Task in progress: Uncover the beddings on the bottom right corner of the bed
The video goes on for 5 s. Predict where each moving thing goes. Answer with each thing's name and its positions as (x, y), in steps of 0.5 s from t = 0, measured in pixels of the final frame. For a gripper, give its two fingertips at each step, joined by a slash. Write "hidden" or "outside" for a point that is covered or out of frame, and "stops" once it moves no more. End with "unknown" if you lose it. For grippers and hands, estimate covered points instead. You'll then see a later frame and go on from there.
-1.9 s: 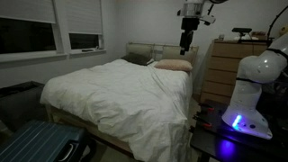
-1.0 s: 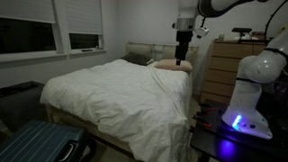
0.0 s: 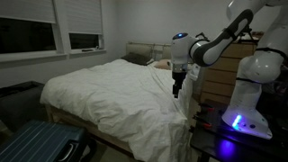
gripper: (179, 89)/(176, 98) (179, 98)/(176, 108) (177, 103)/(173, 113) (172, 103)/(168, 112) (171, 101)/(166, 110) (164, 98)/(160, 106) (160, 105)/(157, 114) (158, 110)/(156, 119) (159, 113)/(157, 122) (161, 115)/(159, 122) (161, 116)/(160, 118)

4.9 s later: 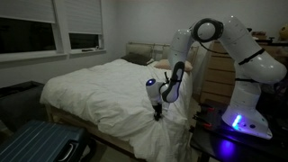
white duvet: (130, 99) (130, 99) (130, 98) (130, 96) (129, 94) stops
gripper: (161, 116)/(160, 118) (160, 115)/(160, 115) (159, 104)/(159, 105) (161, 93)/(161, 93) (166, 85)/(165, 85) (172, 79)/(171, 79) (179, 73)/(173, 73) (168, 79)/(159, 81) (156, 85)/(148, 89) (157, 87)/(152, 92) (163, 90)/(161, 95)

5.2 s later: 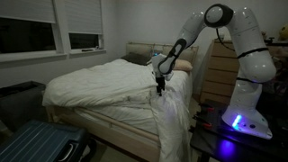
white duvet: (129, 93) (129, 93) (129, 93) (129, 93) (129, 93) (129, 92) (128, 90) (127, 88) stops
gripper: (163, 91)/(161, 96) (161, 92)/(157, 96) (162, 97)/(158, 101) (160, 101)/(159, 103) (157, 97)/(156, 97) (155, 87)/(155, 87) (160, 78)/(159, 78) (167, 70)/(166, 70) (170, 67)/(169, 67) (170, 70)/(170, 70) (169, 71)/(169, 71)

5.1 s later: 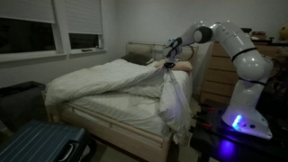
gripper: (169, 71)/(169, 71) (171, 70)/(168, 70) (170, 70)/(163, 70) (158, 71)/(151, 72) (158, 72)/(151, 74) (161, 77)/(153, 79) (164, 90)/(155, 94) (172, 97)/(164, 102) (174, 93)/(171, 100) (170, 94)/(170, 100) (165, 95)/(169, 101)

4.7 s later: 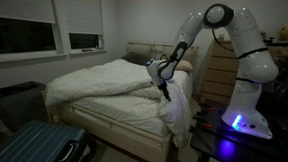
gripper: (168, 94)/(170, 100) (163, 95)/(169, 100) (159, 97)/(167, 101) (161, 104)/(169, 107) (163, 106)/(167, 107) (166, 103)/(166, 103) (174, 97)/(174, 97) (184, 84)/(184, 84) (187, 71)/(187, 71) (186, 66)/(186, 66) (183, 65)/(183, 65)

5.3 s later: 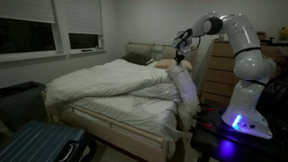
gripper: (179, 64)/(179, 65) (178, 62)/(178, 62) (181, 62)/(180, 62) (183, 60)/(178, 60) (174, 66)/(167, 66) (167, 77)/(159, 78) (171, 88)/(162, 91) (182, 90)/(173, 94) (190, 85)/(184, 91) (191, 81)/(188, 88) (193, 82)/(191, 88)

